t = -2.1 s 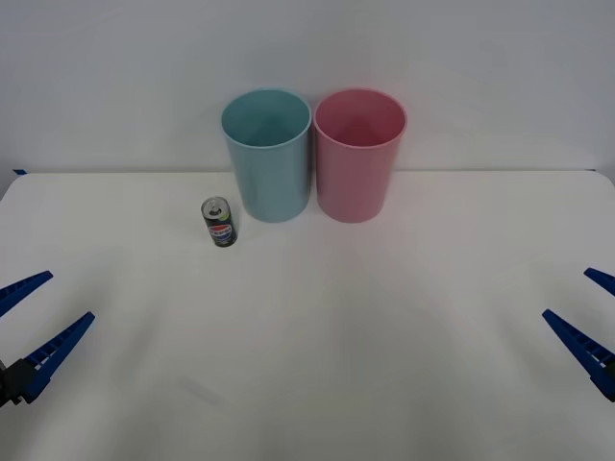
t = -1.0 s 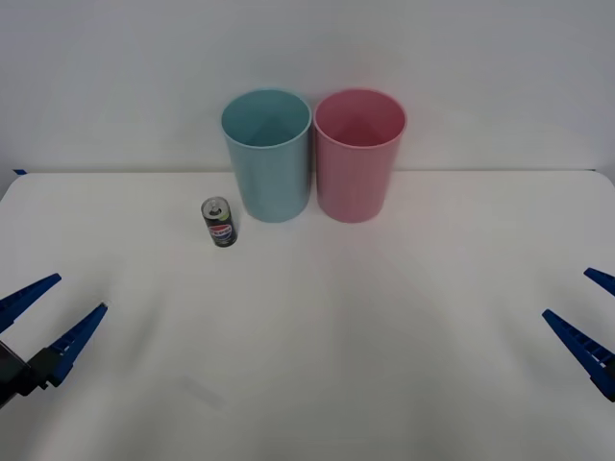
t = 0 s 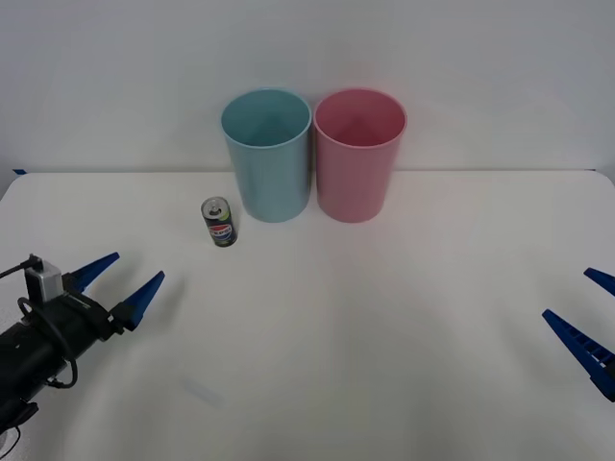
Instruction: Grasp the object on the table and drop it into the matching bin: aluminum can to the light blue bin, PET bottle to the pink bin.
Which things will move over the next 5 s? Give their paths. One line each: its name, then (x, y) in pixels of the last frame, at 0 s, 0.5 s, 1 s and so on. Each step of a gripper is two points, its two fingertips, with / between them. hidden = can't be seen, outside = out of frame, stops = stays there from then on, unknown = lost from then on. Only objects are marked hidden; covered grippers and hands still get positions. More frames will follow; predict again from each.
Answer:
black Pepsi can: (219, 222) (219, 222) (219, 222) (219, 222) (219, 222) (215, 221) (209, 220) (193, 221) (163, 214) (126, 185) (97, 133)
robot's left gripper: (160, 274)/(118, 256) (192, 251)/(150, 236) (217, 239)/(175, 225) (231, 231)/(190, 218) (243, 221)/(202, 209) (237, 218)/(213, 212) (225, 215)/(222, 214) (205, 214)/(202, 213) (175, 209)/(172, 208) (142, 176)/(139, 175) (105, 119)/(102, 119)

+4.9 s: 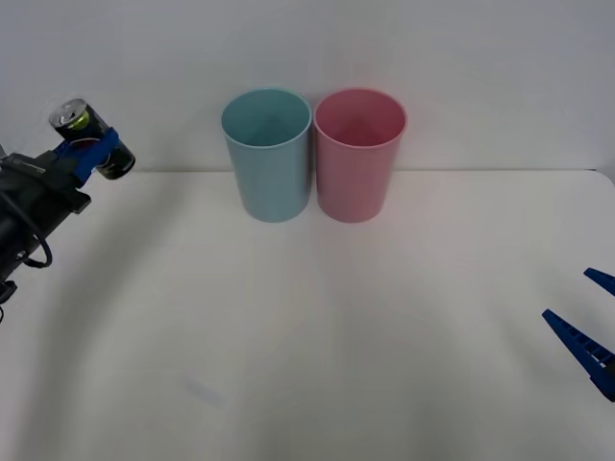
black Pepsi can: (92, 139) (132, 92) (181, 63) (223, 53) (236, 51) hidden hidden hidden hidden hidden hidden
robot's left gripper: (106, 126)/(103, 125) (147, 78)/(144, 78) (198, 52)/(195, 51) (238, 44)/(235, 43) (252, 43)/(248, 42) (269, 49)/(230, 39) (238, 60)/(193, 48) (169, 92)/(124, 79) (93, 144)/(43, 123) (44, 210)/outside (19, 271)/outside

